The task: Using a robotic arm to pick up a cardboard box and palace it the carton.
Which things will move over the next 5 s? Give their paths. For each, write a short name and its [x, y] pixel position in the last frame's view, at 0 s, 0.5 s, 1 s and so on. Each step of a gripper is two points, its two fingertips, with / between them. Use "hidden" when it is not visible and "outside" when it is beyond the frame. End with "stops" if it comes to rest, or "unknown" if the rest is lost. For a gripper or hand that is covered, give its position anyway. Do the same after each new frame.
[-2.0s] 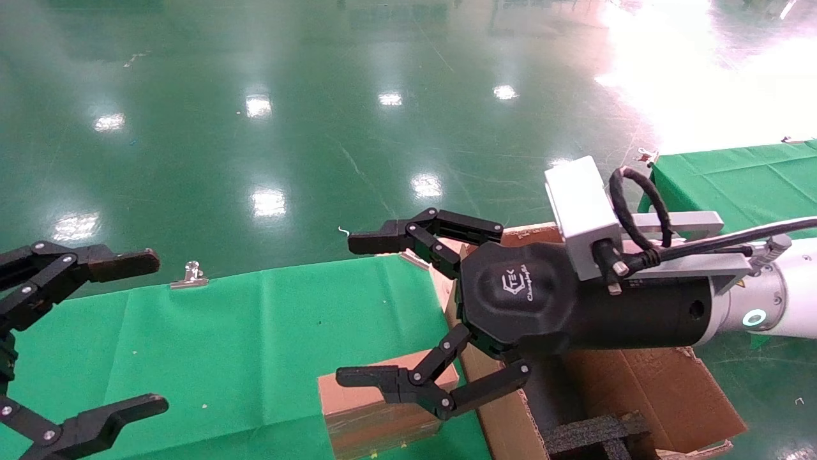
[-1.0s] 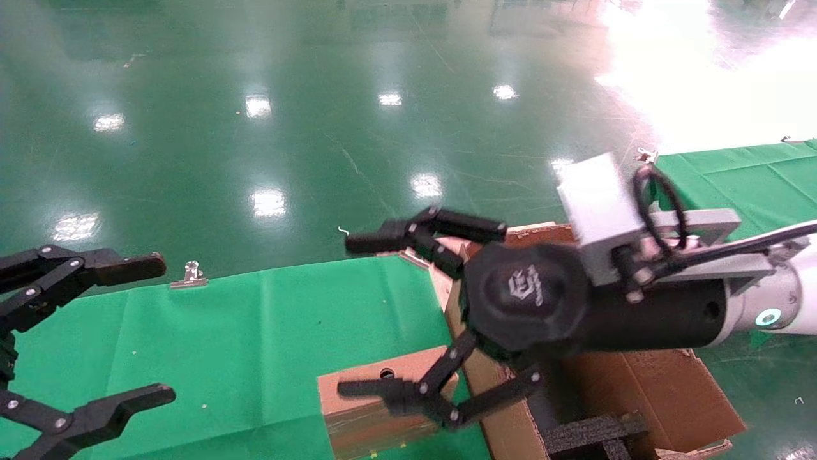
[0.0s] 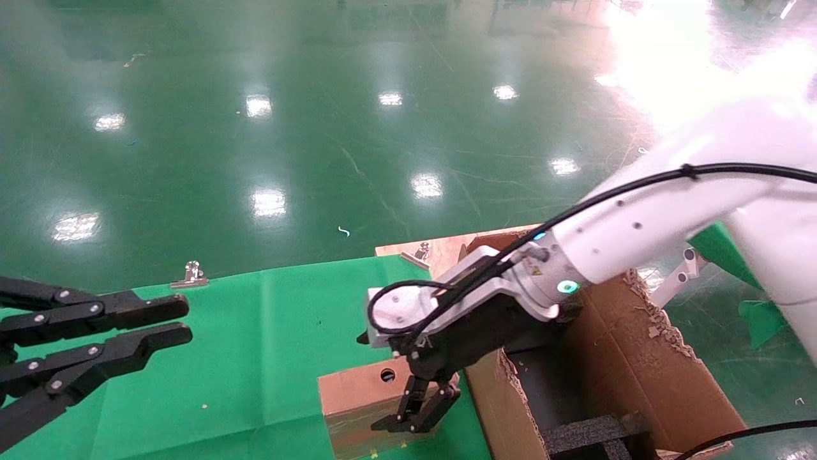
small brown cardboard box: [387, 402] [387, 402] [387, 402] [387, 404] [389, 413] [392, 410] [397, 290] [391, 215] [477, 206] [535, 233] [585, 270]
robot's left gripper: [88, 366]/[87, 332] [90, 352]/[89, 344] [89, 353]/[89, 342] [86, 372]/[84, 326] [70, 408]/[67, 303] [54, 428]/[53, 293] stops
robot's right gripper: [379, 421]/[368, 352] [400, 420]/[381, 360] [414, 427]/[390, 370] [413, 425]/[391, 374] [406, 417]/[393, 385] [402, 399]/[395, 380] [404, 289]/[399, 270] [411, 210]/[406, 191] [487, 195]/[484, 176] [605, 232]/[605, 215] [642, 265]/[650, 253]

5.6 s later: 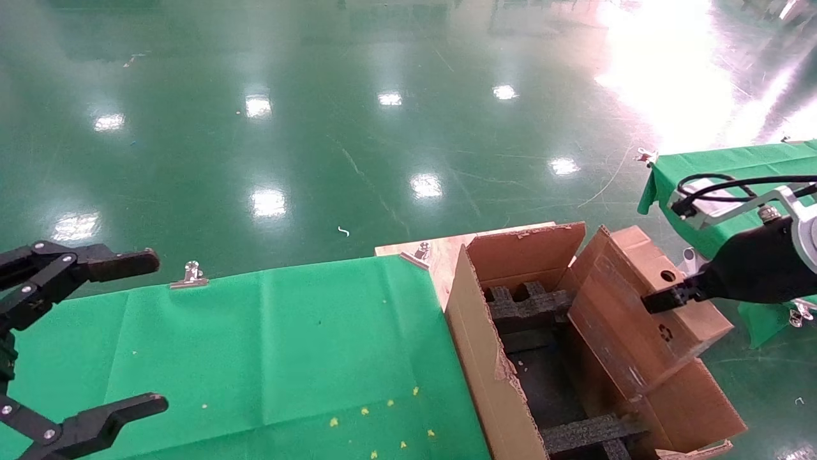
small brown cardboard box: [646, 313] [634, 313] [629, 321] [641, 324] [645, 329] [640, 333] [630, 339] [619, 346] [613, 352] [609, 359] [606, 366]
robot's right gripper: [642, 296]/[656, 290] [635, 299]/[650, 293] [633, 305]/[647, 301] [642, 309]/[657, 306] [647, 313]/[662, 310] [644, 316]/[658, 314] [632, 326]/[646, 323] [621, 335]/[633, 332] [611, 344]/[623, 341] [608, 357]/[619, 354] [603, 369]/[614, 367]

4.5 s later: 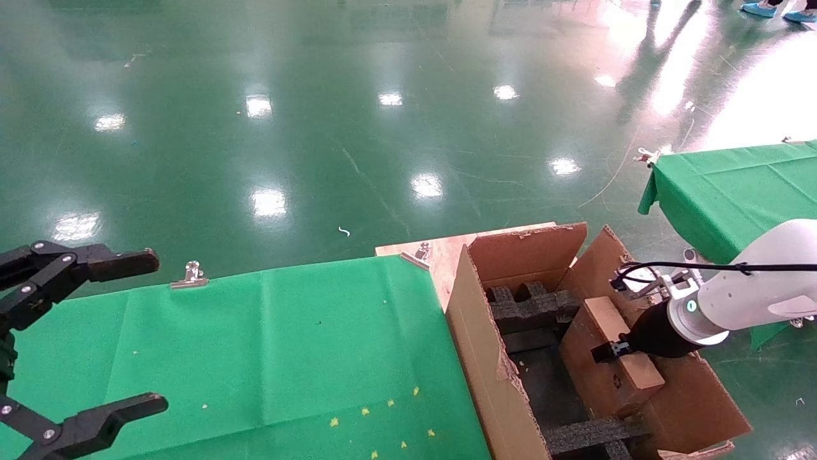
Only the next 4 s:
small brown cardboard box: [609, 359] [606, 366] [606, 368] [597, 369] [585, 371] stops
robot's right gripper: [608, 357]/[619, 354] [603, 369]/[614, 367] [602, 371]/[614, 369] [597, 353]/[617, 348] [568, 286]/[602, 278] [501, 229]/[539, 217] [478, 236]/[515, 222] [414, 272]/[446, 248] [361, 305]/[386, 263]

